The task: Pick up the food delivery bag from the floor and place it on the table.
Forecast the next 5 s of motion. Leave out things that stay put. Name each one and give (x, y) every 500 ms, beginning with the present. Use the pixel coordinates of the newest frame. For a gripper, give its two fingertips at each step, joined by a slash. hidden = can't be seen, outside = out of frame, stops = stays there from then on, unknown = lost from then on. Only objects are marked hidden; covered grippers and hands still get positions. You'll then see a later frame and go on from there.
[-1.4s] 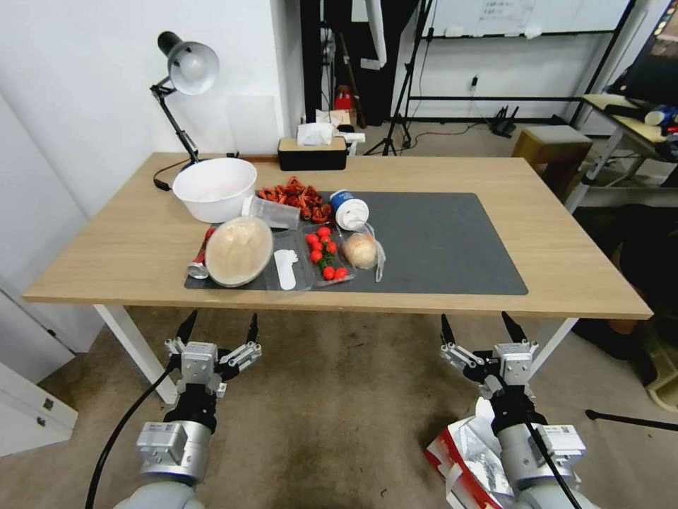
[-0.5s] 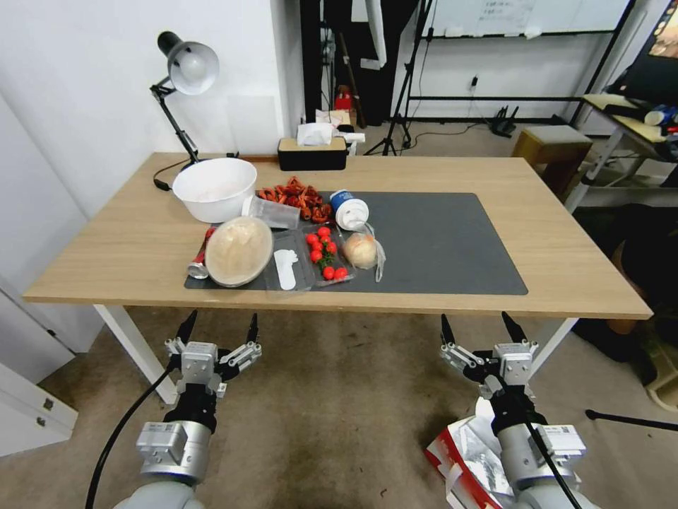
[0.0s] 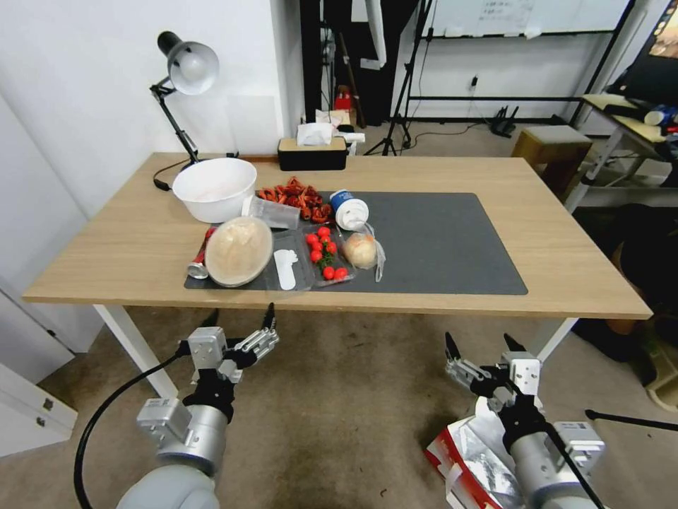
red and white food delivery bag: (489, 467) (492, 465) (494, 464) (497, 463) (499, 460) (502, 458) (506, 456) (509, 454) (513, 452) (518, 449) (524, 446)
robot's left gripper: (221, 309)/(274, 303) (223, 308)/(275, 302) (234, 310)/(285, 308) (236, 312)/(288, 310) (239, 312)/(290, 312) (240, 310)/(292, 310) (242, 311)/(294, 311) stops
robot's right gripper: (505, 337)/(448, 336) (510, 338)/(455, 338) (510, 339)/(455, 339) (517, 341)/(462, 342) (521, 341)/(464, 343) (517, 342)/(461, 346) (515, 343)/(459, 347) stops

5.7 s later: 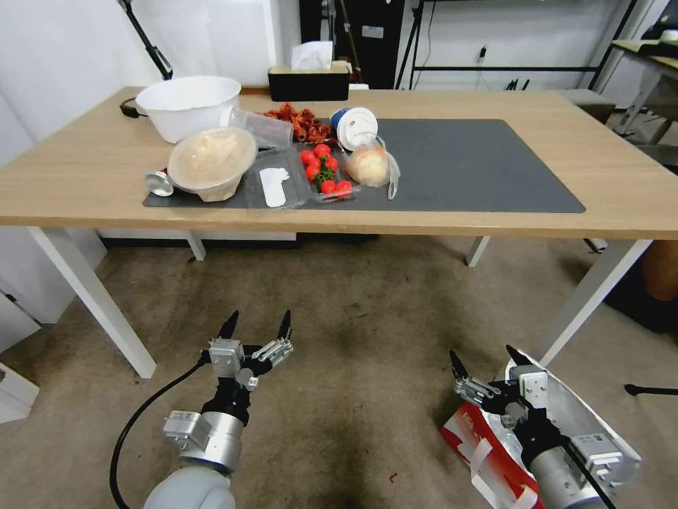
red and white food delivery bag: (533, 443) (540, 440) (545, 438) (550, 437) (554, 435) (557, 434) (561, 432) stops
robot's left gripper: (240, 312)/(290, 311) (241, 310)/(290, 309) (241, 310)/(290, 310) (240, 307)/(288, 306) (241, 306)/(289, 305) (242, 301)/(290, 301) (250, 296)/(297, 297) (249, 296)/(295, 297) (249, 288)/(297, 290) (250, 281)/(301, 283) (250, 280)/(303, 283)
robot's right gripper: (507, 347)/(452, 352) (493, 347)/(440, 353) (494, 352)/(441, 358) (495, 350)/(441, 357) (497, 348)/(443, 356) (497, 347)/(443, 354) (490, 341)/(438, 347) (505, 337)/(452, 343) (567, 328)/(506, 334) (654, 349)/(591, 365) (671, 395)/(612, 411)

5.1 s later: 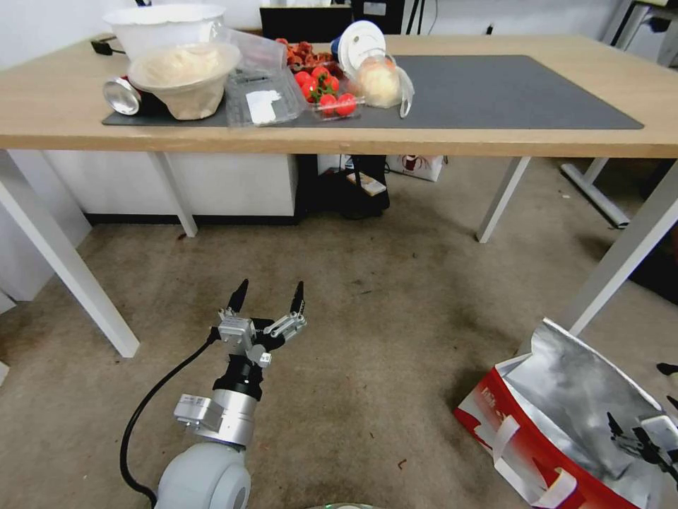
red and white food delivery bag: (565, 429) (565, 432) (561, 430) (558, 428) (532, 424) (483, 416) (460, 411) (454, 414) stops
robot's left gripper: (250, 281)/(302, 283) (245, 281)/(298, 283) (245, 279)/(298, 281) (240, 281)/(293, 283) (236, 286)/(288, 287) (226, 280)/(279, 280) (209, 279)/(264, 279) (193, 281)/(247, 278) stops
robot's right gripper: (669, 401)/(610, 416) (673, 411)/(616, 424) (649, 408)/(620, 415) (621, 408)/(621, 408) (572, 377)/(571, 377) (522, 329)/(522, 329) (522, 296)/(522, 296) (487, 304)/(487, 304) (489, 306)/(489, 306) (489, 310)/(489, 310) (486, 311)/(486, 311)

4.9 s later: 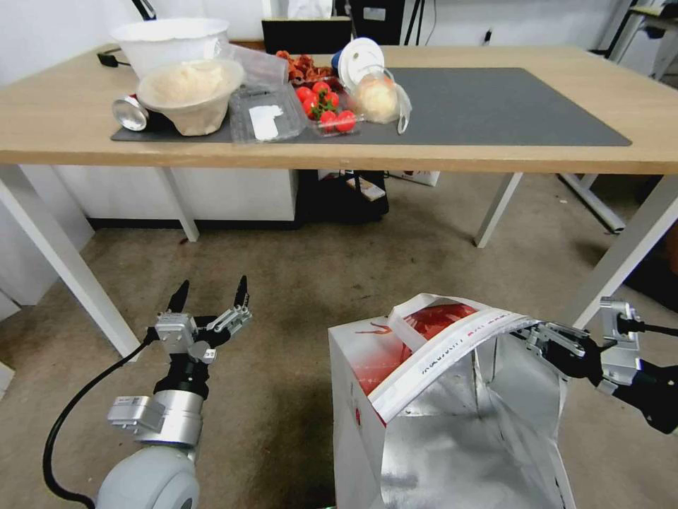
robot's right gripper: (486, 311)/(486, 311) (487, 309)/(487, 309) (487, 308)/(487, 308) (486, 308)/(486, 308) (481, 309)/(481, 310) (474, 310)/(474, 310) stops

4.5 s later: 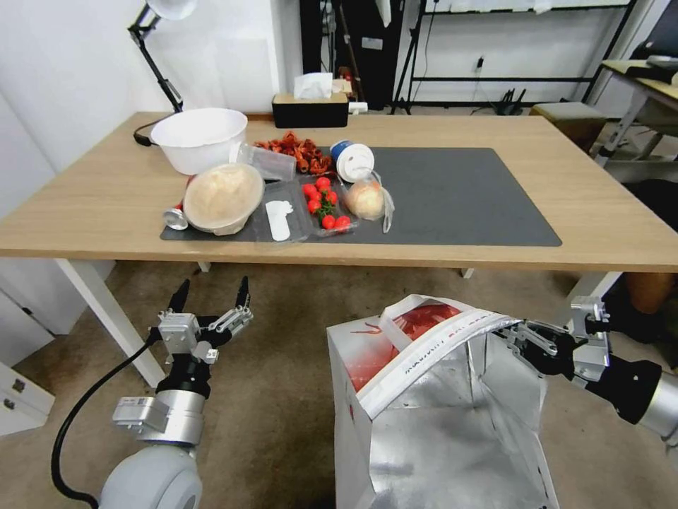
red and white food delivery bag: (440, 416) (440, 415) (441, 415) (441, 415) (440, 416) (439, 416) (440, 414) (454, 394) (486, 321) (518, 248) (514, 219)
robot's left gripper: (191, 280)/(247, 277) (193, 278)/(249, 276) (193, 278)/(249, 276) (193, 278)/(249, 275) (193, 278)/(249, 275) (192, 277)/(248, 275) (188, 275)/(246, 272) (187, 280)/(243, 277) (197, 283)/(252, 280) (217, 283)/(270, 283) (231, 286)/(283, 289)
robot's right gripper: (471, 311)/(471, 311) (472, 311)/(471, 311) (471, 310)/(471, 310) (470, 311)/(470, 311) (470, 311)/(470, 312) (469, 312)/(469, 312) (469, 311)/(469, 312) (489, 292)/(489, 292) (592, 157)/(592, 157) (623, 139)/(623, 139) (610, 165)/(610, 165)

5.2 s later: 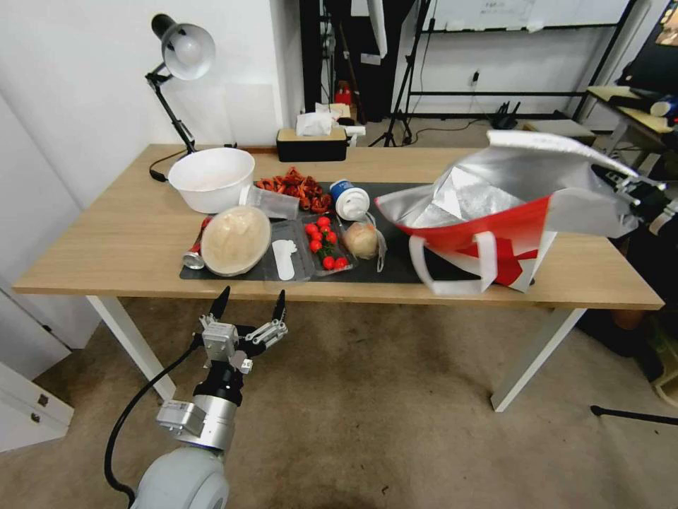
red and white food delivery bag: (509, 212) (514, 206) (520, 200) (528, 197) (537, 197) stops
robot's left gripper: (232, 287)/(284, 291) (238, 290)/(290, 294) (238, 290)/(290, 295) (239, 286)/(291, 291) (226, 287)/(280, 290) (208, 281)/(264, 281) (207, 278)/(263, 278) (213, 280)/(268, 280) (224, 288)/(278, 291) (228, 299)/(281, 302) (228, 305)/(282, 307)
robot's right gripper: (598, 168)/(598, 168) (613, 155)/(607, 139) (600, 167)/(583, 141) (647, 182)/(602, 177) (670, 117)/(622, 116) (655, 176)/(586, 197) outside/(597, 239) (650, 295)/(568, 292) (553, 297)/(485, 300) (511, 293)/(446, 300) (504, 296)/(440, 305)

